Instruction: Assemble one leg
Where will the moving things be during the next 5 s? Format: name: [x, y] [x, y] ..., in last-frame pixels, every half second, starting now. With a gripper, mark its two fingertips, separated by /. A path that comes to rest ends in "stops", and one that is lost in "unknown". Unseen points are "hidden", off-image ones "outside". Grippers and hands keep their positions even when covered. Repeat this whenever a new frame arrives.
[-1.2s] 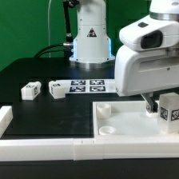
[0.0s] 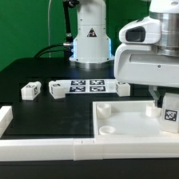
gripper: [164, 107]/outside [167, 105]/outside [168, 104]/outside [161, 102]/outside [157, 106]/outside [159, 110]/outside [165, 109]/outside [162, 106]/[177, 109] [164, 104]/[176, 111] [161, 101]/outside [161, 100]/outside

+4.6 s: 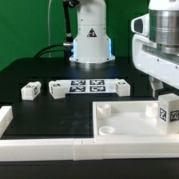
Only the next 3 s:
white table leg with tags: [169, 114] [169, 114] [169, 114] [169, 114] [167, 114] [162, 113] [150, 112]
white square tabletop: [133, 123] [133, 123] [133, 123] [133, 122] [132, 121] [130, 119] [123, 119]
gripper: [162, 100]/outside [160, 101]/outside [151, 109]/outside [154, 110]/outside [160, 108]/[176, 107] [156, 105]/[173, 109] [142, 102]/[156, 109]

